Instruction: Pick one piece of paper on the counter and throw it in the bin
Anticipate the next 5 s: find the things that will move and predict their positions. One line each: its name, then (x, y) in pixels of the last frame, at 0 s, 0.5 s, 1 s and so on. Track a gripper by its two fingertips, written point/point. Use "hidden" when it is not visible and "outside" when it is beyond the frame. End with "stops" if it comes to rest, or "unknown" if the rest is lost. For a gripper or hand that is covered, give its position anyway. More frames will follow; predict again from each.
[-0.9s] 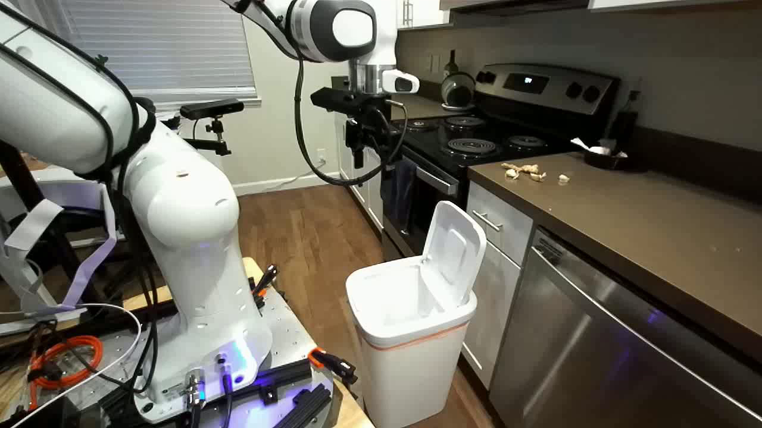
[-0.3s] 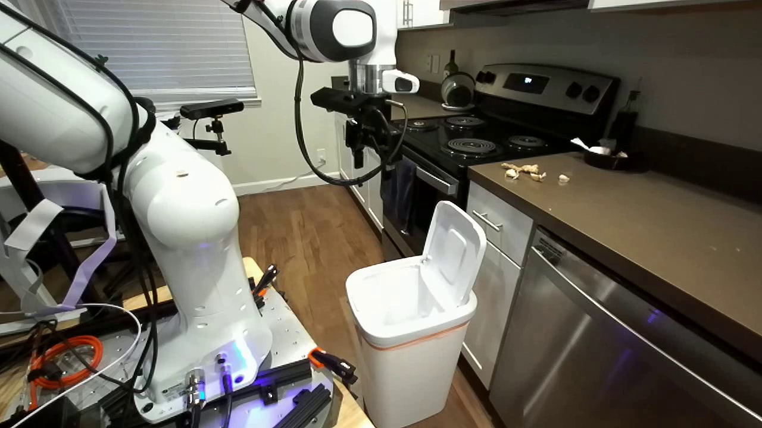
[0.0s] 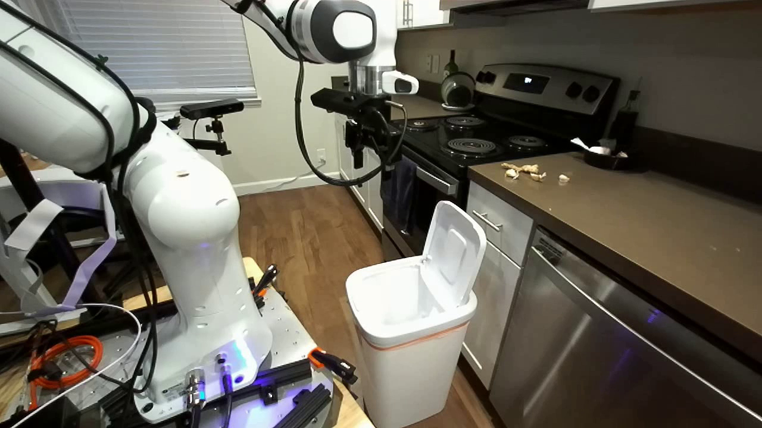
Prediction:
gripper: (386, 181)/(360, 169) (398, 174)/(373, 165) (424, 172)/(401, 164) (451, 157)/(428, 151) (477, 144)/(453, 141) (504, 144)/(479, 141) (512, 167)/(491, 163) (509, 174)/(491, 170) (510, 175)/(497, 172) (512, 175)/(499, 172) (521, 171)/(496, 169)

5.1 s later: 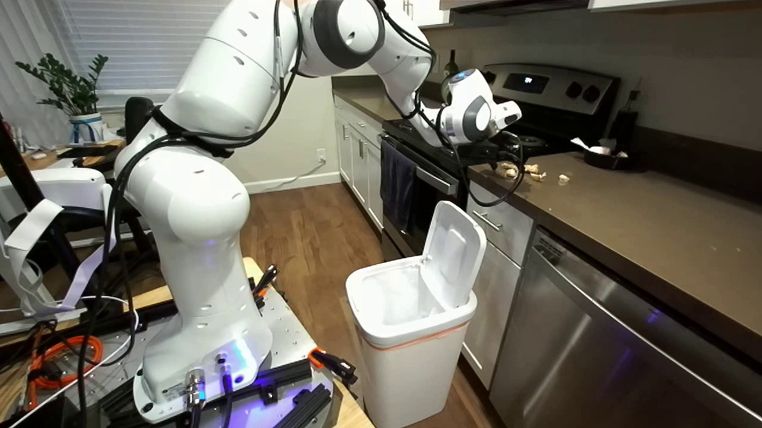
crumpled paper piece: (511, 174) (510, 174) (510, 175) (509, 174) (507, 174) (504, 174) (504, 174) (501, 174) (500, 174) (489, 169) (472, 149)
gripper: (521, 172)/(497, 169) (520, 174)/(503, 172) (516, 175)/(512, 174) (516, 174)/(511, 174) (519, 174)/(506, 173) (512, 175)/(506, 174) (520, 176)/(502, 174) (513, 178)/(497, 175) (505, 178)/(499, 177) (497, 175)/(491, 174) (476, 148)/(470, 147)

